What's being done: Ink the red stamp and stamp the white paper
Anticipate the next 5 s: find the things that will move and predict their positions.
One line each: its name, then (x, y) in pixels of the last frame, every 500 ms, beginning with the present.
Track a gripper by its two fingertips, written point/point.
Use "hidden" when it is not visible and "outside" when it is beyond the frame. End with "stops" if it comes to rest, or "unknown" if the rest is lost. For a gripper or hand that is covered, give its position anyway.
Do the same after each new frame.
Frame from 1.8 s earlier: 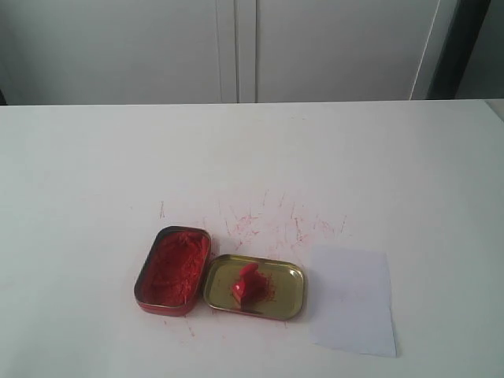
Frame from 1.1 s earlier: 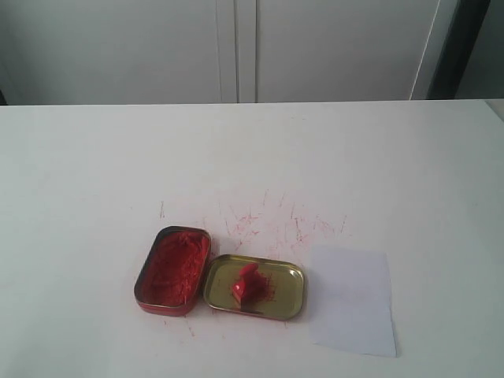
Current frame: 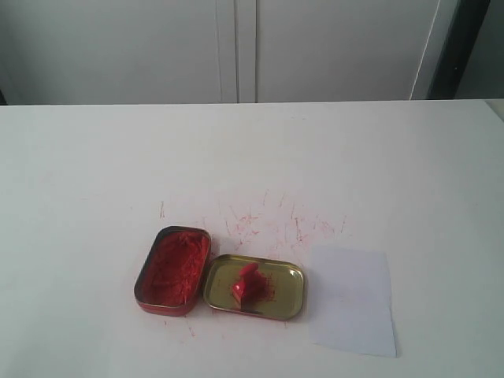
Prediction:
robot's right gripper: outside outside outside (442, 207)/(442, 207) (368, 216)/(368, 216) (309, 229)/(309, 229) (261, 247)/(262, 247) (250, 254)/(250, 254) (249, 262)/(249, 262) (246, 265)/(245, 261) (251, 276)/(237, 252)

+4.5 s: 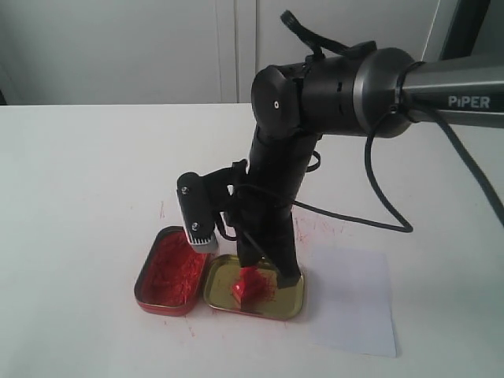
red stamp: (247, 284) (247, 284) (247, 284) (244, 280) (237, 272) (231, 264) (186, 255) (169, 256) (170, 264) (173, 270) (176, 270)
robot's right gripper: (246, 265)/(245, 261) (251, 276)/(237, 252) (251, 289)/(238, 266) (254, 299)/(242, 279) (250, 293)/(245, 284) (238, 273)/(238, 262) (194, 248)/(199, 239) (161, 255)/(169, 246) (170, 263)/(178, 255) (172, 272)/(180, 264) (177, 281)/(185, 273)

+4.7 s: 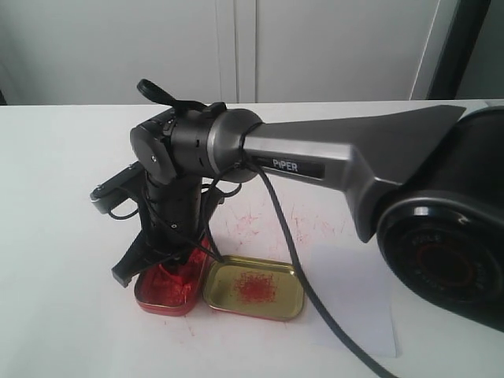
red stamp: (174, 271) (177, 269) (181, 266) (180, 260) (177, 253) (178, 257) (179, 261) (179, 263) (176, 257) (180, 264) (175, 259)
red ink tin: (173, 270) (177, 268) (180, 266) (178, 261) (175, 255) (176, 258) (178, 262) (178, 263) (175, 259) (180, 264) (176, 261)
robot's right gripper: (174, 276)/(183, 268) (177, 281)/(185, 273) (181, 266)/(189, 259) (179, 258)/(186, 252) (174, 248)/(181, 242) (174, 252)/(182, 245) (177, 258)/(185, 252) (175, 254)/(183, 248) (176, 256)/(184, 250) (180, 261)/(187, 256) (173, 248)/(181, 242)

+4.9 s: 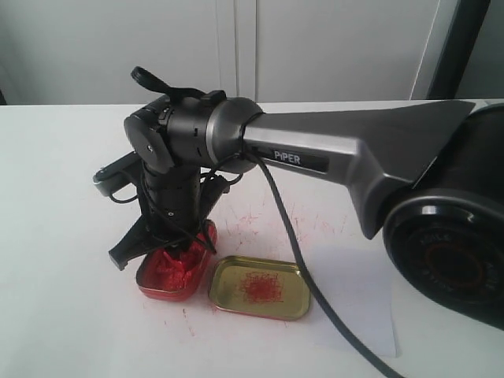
red stamp: (176, 258) (175, 261) (174, 264) (172, 263) (173, 244) (209, 232) (265, 236) (304, 259) (344, 281) (350, 288) (348, 286)
red ink tin: (176, 260) (174, 265) (172, 270) (170, 274) stops
robot's right gripper: (175, 253)/(183, 248) (171, 244)/(179, 239) (164, 255)/(172, 251) (167, 267)/(175, 264) (164, 235)/(173, 232) (204, 224)/(214, 221) (264, 235)/(274, 232) (321, 264)/(330, 261) (347, 278)/(357, 276) (347, 284)/(356, 282) (341, 279)/(351, 277)

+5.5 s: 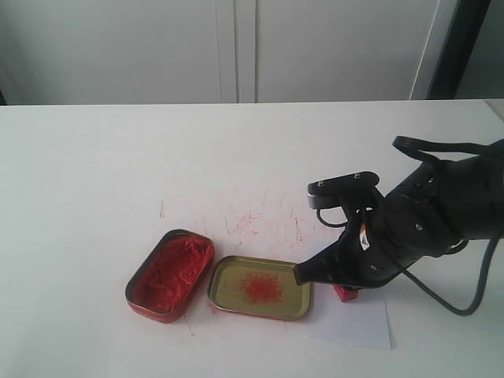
red stamp: (346, 286) (344, 283) (344, 285) (344, 287) (341, 274) (331, 252) (311, 231) (287, 217) (268, 208) (253, 206) (246, 212)
robot's right gripper: (342, 293)/(351, 291) (341, 293)/(350, 291) (338, 288)/(347, 286) (339, 284)/(349, 284) (336, 272)/(346, 273) (327, 252)/(337, 252) (305, 215)/(314, 216) (280, 208)/(288, 209) (251, 200)/(257, 204) (238, 200)/(243, 205) (235, 213)/(241, 219)

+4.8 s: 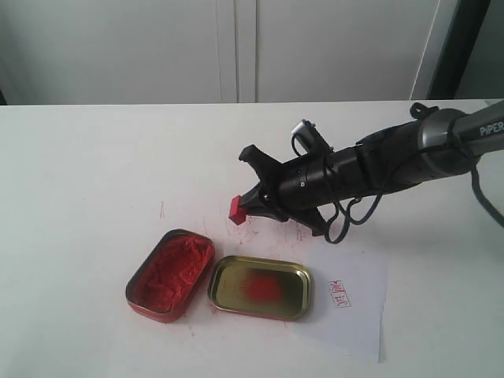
red stamp: (245, 209) (249, 217) (251, 218) (256, 221) (261, 224) stops
robot's right gripper: (237, 203)/(243, 209) (242, 212)/(248, 218) (244, 211)/(251, 218) (242, 204)/(260, 223) (269, 200)/(289, 219) (271, 204)/(271, 204) (265, 209)/(265, 209) (330, 246)/(330, 246) (398, 254)/(398, 254) (443, 250)/(443, 250) (486, 254)/(486, 254)

